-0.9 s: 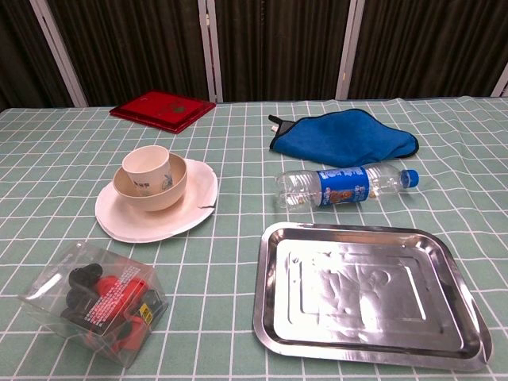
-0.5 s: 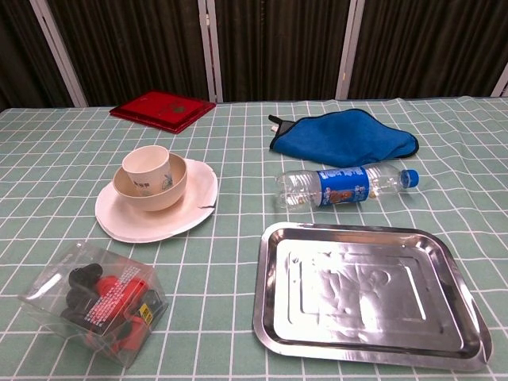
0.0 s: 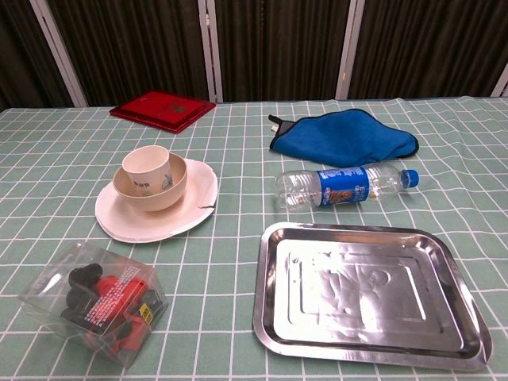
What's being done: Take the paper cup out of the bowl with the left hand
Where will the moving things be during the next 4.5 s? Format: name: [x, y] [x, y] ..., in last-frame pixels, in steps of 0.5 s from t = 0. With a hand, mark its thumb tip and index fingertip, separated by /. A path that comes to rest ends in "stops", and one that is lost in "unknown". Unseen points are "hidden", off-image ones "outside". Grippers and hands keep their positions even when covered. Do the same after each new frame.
white paper cup: [149, 174] [149, 174] [149, 174] [149, 174] [157, 171] [111, 120] [44, 132] [61, 164] [68, 175] [58, 183]
left robot hand: outside outside [83, 154]/[85, 137] [125, 175]/[133, 156] [140, 165]/[148, 158] [87, 101]/[96, 93] [19, 115]/[28, 108] [39, 152]/[46, 145] [48, 170]/[56, 156] [34, 198]/[55, 147]

